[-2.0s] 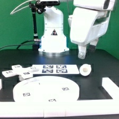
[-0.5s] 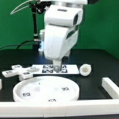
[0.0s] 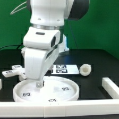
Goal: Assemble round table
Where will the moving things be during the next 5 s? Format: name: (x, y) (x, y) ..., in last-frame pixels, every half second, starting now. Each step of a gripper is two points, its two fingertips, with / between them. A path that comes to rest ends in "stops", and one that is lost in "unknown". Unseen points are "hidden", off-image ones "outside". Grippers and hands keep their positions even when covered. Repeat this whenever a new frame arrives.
white round tabletop: (46, 91) (46, 91) (46, 91) (46, 91) (50, 91) (59, 92) (68, 91) (69, 91) stops
gripper: (40, 86)/(47, 76) (42, 91)/(48, 80) (42, 93)/(48, 83) (44, 91)/(48, 85) (46, 91)/(49, 85) (59, 92)/(63, 85) (66, 91)/(70, 85) (67, 92)/(71, 84) (62, 85)/(68, 75) (66, 70)/(75, 64) (68, 70)/(77, 64)

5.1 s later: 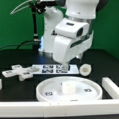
gripper: (67, 70)/(77, 64) (67, 68)/(85, 66) (68, 67)/(87, 67) (75, 68)/(92, 69) (75, 69)/(92, 70) (73, 69)/(90, 70) (77, 67)/(94, 67) (76, 69)/(93, 69) (77, 71)/(94, 72) (79, 71)/(92, 72) (80, 72)/(90, 72)

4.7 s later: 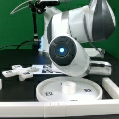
white cylindrical table leg: hidden hidden (84, 59) (83, 59) (82, 58) (78, 57) (72, 59) (69, 63) (70, 65) (70, 69) (69, 73)
gripper: (80, 72)/(90, 72) (78, 69)/(89, 69) (79, 61)/(90, 60) (76, 59)/(88, 58) (79, 57)/(92, 56) (69, 50)/(83, 47) (65, 53)/(79, 52) (61, 53)/(76, 52) (62, 57)/(77, 56) (62, 62)/(76, 60) (62, 66)/(76, 64)

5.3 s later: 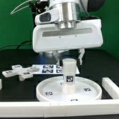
white round tabletop: (69, 91) (69, 91) (69, 91) (69, 91) (69, 91) (69, 91) (69, 91) (70, 91) (74, 91) (76, 91) (77, 91)
white cylindrical table leg: (69, 74) (69, 74) (69, 74) (69, 74) (69, 74) (69, 74) (69, 74) (70, 74) (73, 74) (74, 74) (75, 74)
gripper: (62, 66)/(76, 65) (58, 66)/(80, 64) (54, 61)/(77, 59) (56, 64)/(78, 61) (60, 65)/(81, 61) (59, 66)/(79, 62) (61, 67)/(78, 64) (63, 67)/(76, 64) (66, 67)/(80, 65) (67, 66)/(80, 66) (69, 65)/(78, 67)

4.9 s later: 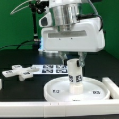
white cylindrical table leg: (75, 74) (75, 74) (77, 74) stops
gripper: (68, 65)/(78, 67) (71, 65)/(75, 67) (76, 64)/(76, 68) (78, 64)/(75, 68) (77, 63)/(76, 69) (73, 64)/(81, 68) (67, 66)/(84, 66) (65, 67)/(86, 65) (68, 67)/(90, 64) (69, 70)/(88, 64) (73, 72)/(85, 64)

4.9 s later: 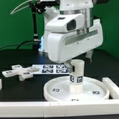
gripper: (73, 71)/(86, 64) (77, 71)/(83, 64) (80, 72)/(78, 64) (83, 73)/(74, 65) (82, 74)/(73, 68) (80, 73)/(73, 69) (74, 74)/(73, 68) (72, 73)/(76, 69) (69, 73)/(79, 69) (69, 72)/(81, 70) (69, 71)/(83, 71)

